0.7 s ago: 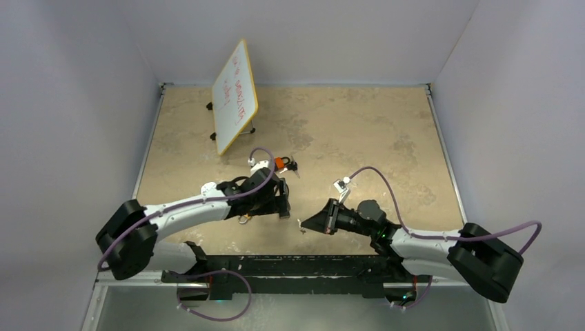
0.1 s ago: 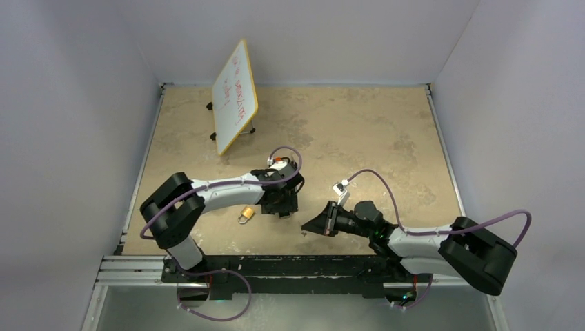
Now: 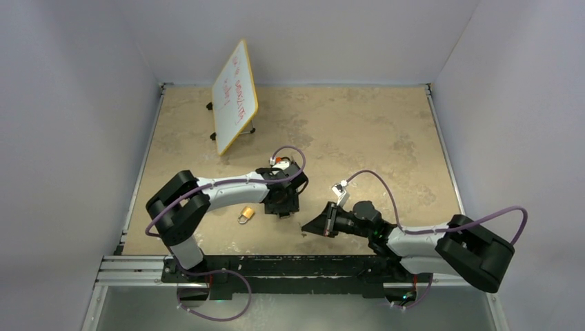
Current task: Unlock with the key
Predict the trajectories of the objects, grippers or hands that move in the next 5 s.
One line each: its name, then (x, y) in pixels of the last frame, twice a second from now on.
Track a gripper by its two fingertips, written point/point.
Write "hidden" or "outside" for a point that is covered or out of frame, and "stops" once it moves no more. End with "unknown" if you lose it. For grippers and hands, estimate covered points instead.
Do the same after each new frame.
small silver key: (303, 232) (303, 231) (302, 230) (302, 228) (301, 227) (301, 226) (300, 224) (299, 223) stops
robot's left gripper: (277, 212)/(293, 211) (281, 214)/(291, 213) (284, 208)/(293, 204) (286, 211)/(295, 206) (286, 211)/(295, 206) (286, 213)/(294, 208) (286, 213)/(294, 208) (286, 213)/(294, 208) (288, 209)/(296, 204) stops
robot's right gripper: (302, 227)/(302, 227) (300, 228)/(300, 228) (294, 220)/(294, 220) (293, 218)/(293, 218) (294, 217)/(294, 217) (294, 218)/(294, 218) (293, 217)/(293, 217) (292, 218)/(292, 218) (294, 215)/(294, 215) stops

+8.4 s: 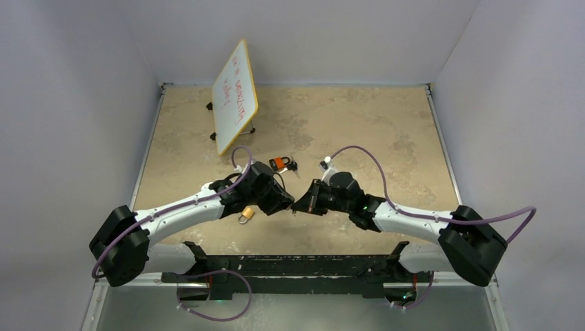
robot's left gripper: (286, 206)/(292, 200) (286, 207)/(293, 200) (288, 209)/(295, 203) (291, 213)/(297, 207) (291, 216)/(298, 210) (292, 217)/(298, 211) (291, 217)/(298, 210) (290, 218)/(297, 212) (288, 217)/(295, 210) stops
robot's right gripper: (293, 206)/(293, 206) (293, 205)/(293, 205) (295, 208)/(295, 208) (297, 213)/(297, 213) (296, 216)/(299, 216) (296, 214)/(301, 214) (299, 219)/(302, 219) (298, 221)/(298, 222) (296, 220)/(296, 220) (294, 217)/(294, 217) (293, 214)/(293, 214)

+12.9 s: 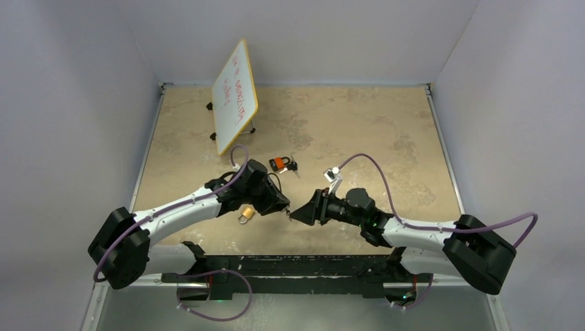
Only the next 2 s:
robot's left gripper: (281, 207)/(287, 201) (285, 205)/(291, 198) (283, 206)/(288, 198) (275, 205)/(290, 189) (277, 194)/(288, 186)
robot's right gripper: (290, 214)/(298, 211) (283, 208)/(292, 206) (282, 202)/(283, 202) (282, 203)/(283, 203) (284, 198)/(284, 198)

